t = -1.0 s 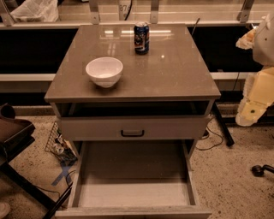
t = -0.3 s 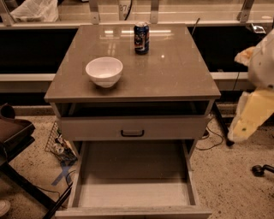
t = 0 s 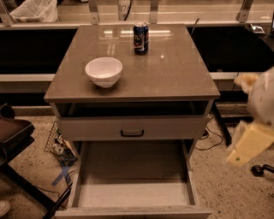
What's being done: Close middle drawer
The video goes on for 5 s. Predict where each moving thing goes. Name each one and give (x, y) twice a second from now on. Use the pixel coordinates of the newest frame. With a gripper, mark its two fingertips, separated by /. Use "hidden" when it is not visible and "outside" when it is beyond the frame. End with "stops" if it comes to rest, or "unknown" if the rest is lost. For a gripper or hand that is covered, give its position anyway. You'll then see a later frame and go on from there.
grey drawer with black handle: (134, 180) (134, 180) (134, 180) (134, 180) (134, 180) (134, 180) (134, 180) (134, 180) (134, 180) (134, 176) (134, 174)
robot gripper: (235, 80)/(229, 163) (225, 121)/(211, 198) (210, 155)/(190, 217) (205, 170)/(189, 217) (204, 176)/(190, 217) (197, 191)/(187, 217) (191, 206)/(184, 217) (188, 217)/(183, 217) outside (179, 216)/(179, 217) (173, 209)/(173, 212)

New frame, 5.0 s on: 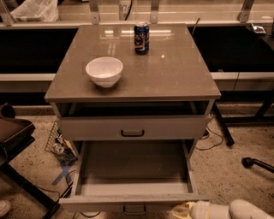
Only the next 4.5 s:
grey drawer with black handle: (134, 174) (134, 166) (134, 162) (134, 159) (134, 158) (134, 154) (134, 152) (134, 149) stops
robot gripper: (173, 209)/(173, 212) (168, 200)/(168, 203) (162, 190)/(162, 192) (159, 182)/(159, 184) (156, 175)/(156, 177) (157, 172)/(157, 174) (159, 164)/(159, 166) (159, 158)/(159, 160) (160, 158)/(160, 160) (163, 157)/(163, 159)

